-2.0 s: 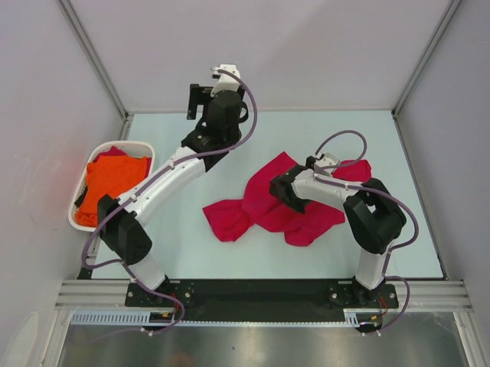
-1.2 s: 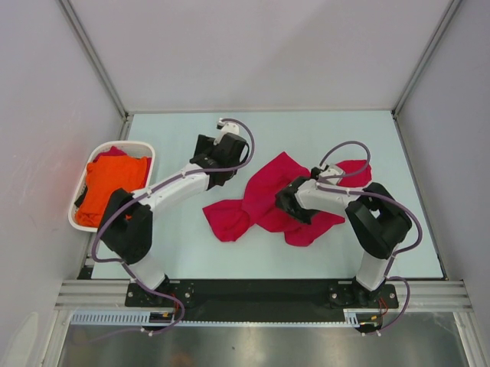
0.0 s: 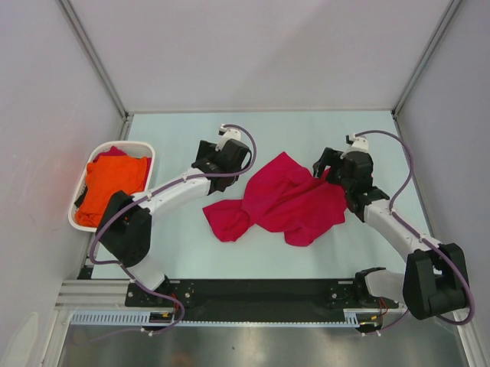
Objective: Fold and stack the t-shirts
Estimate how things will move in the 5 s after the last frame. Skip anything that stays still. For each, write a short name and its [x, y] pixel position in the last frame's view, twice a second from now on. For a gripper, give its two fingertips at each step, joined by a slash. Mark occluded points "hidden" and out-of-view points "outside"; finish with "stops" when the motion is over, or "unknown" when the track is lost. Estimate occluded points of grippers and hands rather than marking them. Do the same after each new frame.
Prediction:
crimson t-shirt: [287, 200] [287, 200] [288, 200] [288, 200] [288, 199] [285, 196] [281, 192] [279, 190] stops
robot's left gripper: [201, 163]/[226, 168] [194, 162]/[219, 165] [198, 178]/[222, 182] [228, 189]/[251, 195] [253, 199]/[254, 199] [232, 171]/[240, 172] [219, 162]/[242, 166] [210, 173]/[235, 178] [210, 176]/[234, 182] [220, 185]/[242, 190] [228, 182]/[228, 182]
robot's right gripper: [316, 165]/[336, 169] [333, 144]/[359, 152] [336, 170]/[361, 179] [333, 172]/[358, 180] [332, 173]/[357, 181] [328, 175]/[353, 182] [326, 177]/[351, 183] [321, 183]/[346, 188] stops

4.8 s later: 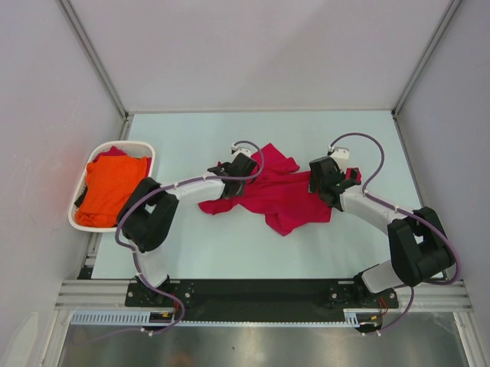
crimson t-shirt: [279, 190] [273, 188] [265, 179] [256, 171] [238, 171] [234, 172] [237, 173] [241, 172] [244, 171] [241, 176] [244, 196]
robot's left gripper: [232, 188]/[232, 188] [212, 151]/[212, 151] [203, 121]/[203, 121] [191, 93]/[191, 93] [167, 96]/[167, 96] [181, 113]/[181, 113] [167, 129]/[167, 129] [173, 150]/[173, 150] [175, 151]/[175, 151] [150, 147]/[150, 147] [147, 152]/[147, 152]
robot's right gripper: [319, 186]/[345, 190] [320, 185]/[345, 190] [317, 180]/[344, 185] [315, 181]/[342, 186] [312, 187]/[336, 190] [283, 181]/[307, 179] [272, 204]/[292, 196] [258, 216]/[277, 204] [262, 200]/[262, 200] [319, 170]/[319, 170] [335, 168]/[335, 168]

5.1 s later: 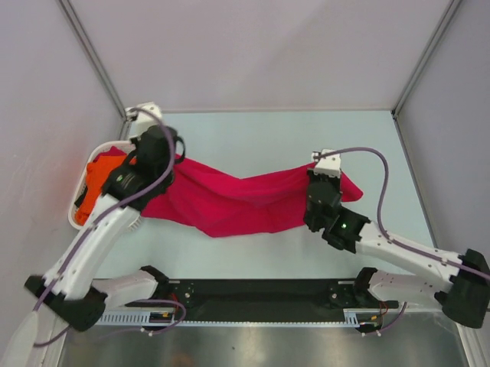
crimson t-shirt: [244, 199] [242, 172] [242, 173] [241, 170] [241, 168] [241, 166] [244, 163] [248, 159] [243, 155] stops
robot's left gripper: [154, 147]/[154, 147] [178, 126]/[179, 126] [166, 140]/[191, 136] [195, 180]/[221, 179] [214, 205]/[237, 206] [240, 198]/[240, 198] [210, 154]/[210, 154] [196, 126]/[196, 126] [175, 104]/[175, 104] [177, 101]/[177, 101] [181, 108]/[181, 108]
robot's right gripper: [332, 165]/[332, 165] [302, 133]/[302, 133] [295, 124]/[309, 122] [322, 130]/[340, 130] [320, 139]/[339, 140] [326, 138]/[346, 140] [324, 145]/[344, 147] [318, 141]/[343, 144] [310, 142]/[330, 146] [302, 145]/[318, 149] [299, 133]/[311, 137]

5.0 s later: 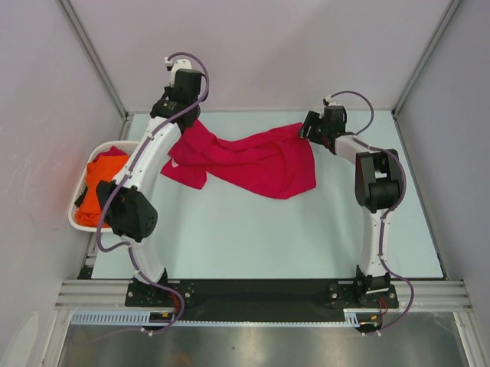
crimson t-shirt: [243, 158] [243, 159] [251, 142] [236, 160] [218, 191] [225, 192] [247, 196] [250, 190] stops
robot's left gripper: [180, 108]/[180, 108] [183, 111]/[183, 111] [163, 105]/[163, 105] [107, 143]/[107, 143] [68, 131]/[68, 131] [92, 118]/[92, 118] [182, 121]/[182, 121] [183, 113]/[183, 113] [172, 123]/[195, 118] [180, 158]/[197, 154] [174, 150]/[192, 143]
robot's right gripper: [299, 133]/[312, 137] [302, 132]/[302, 132] [329, 97]/[329, 97] [363, 111]/[363, 111] [374, 121]/[374, 121] [380, 117]/[380, 117] [334, 128]/[334, 128] [321, 121]/[321, 121] [315, 130]/[330, 131] stops

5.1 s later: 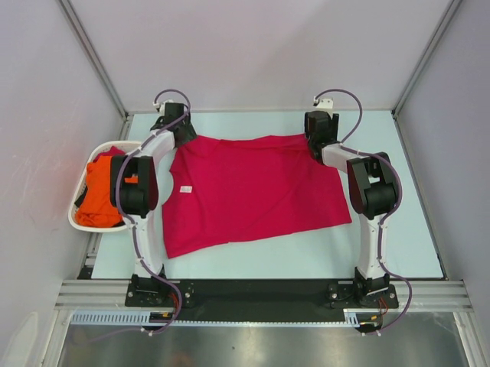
robot's left gripper: [174, 145]/[190, 137] [175, 140]/[190, 133] [175, 145]/[190, 137] [175, 152]/[190, 145] [173, 155]/[192, 146] [175, 149]/[187, 142] [182, 145]/[182, 145] [171, 142]/[186, 134] [169, 150]/[182, 142] [174, 144]/[174, 144] [171, 137]/[171, 137]
robot's right gripper: [315, 128]/[331, 129] [317, 127]/[333, 129] [321, 135]/[333, 142] [315, 143]/[322, 149] [319, 147]/[319, 147] [317, 143]/[320, 145] [319, 144]/[320, 144] [318, 139]/[318, 139] stops

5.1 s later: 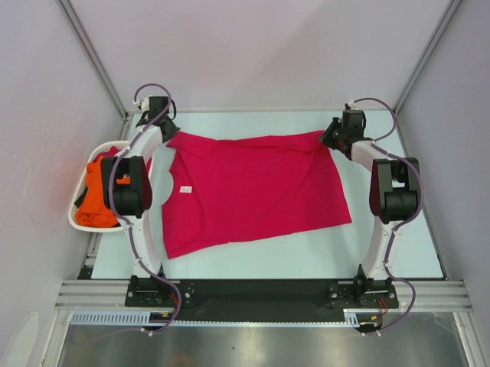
robot's left gripper: [171, 135]/[171, 135] [169, 143]/[181, 134] [169, 150]/[179, 142] [177, 144]/[177, 144] [173, 142]/[173, 142] [173, 143]/[173, 143] [173, 143]/[173, 143] [172, 143]/[172, 143] [168, 142]/[173, 138] stops
robot's right gripper: [319, 139]/[319, 139] [320, 134]/[320, 134] [321, 134]/[321, 134] [319, 133]/[324, 136] [316, 141]/[323, 144] [318, 144]/[324, 148] [319, 147]/[325, 150] [318, 148]/[319, 148] [316, 144]/[321, 146] [317, 142]/[320, 143] [317, 141]/[317, 141]

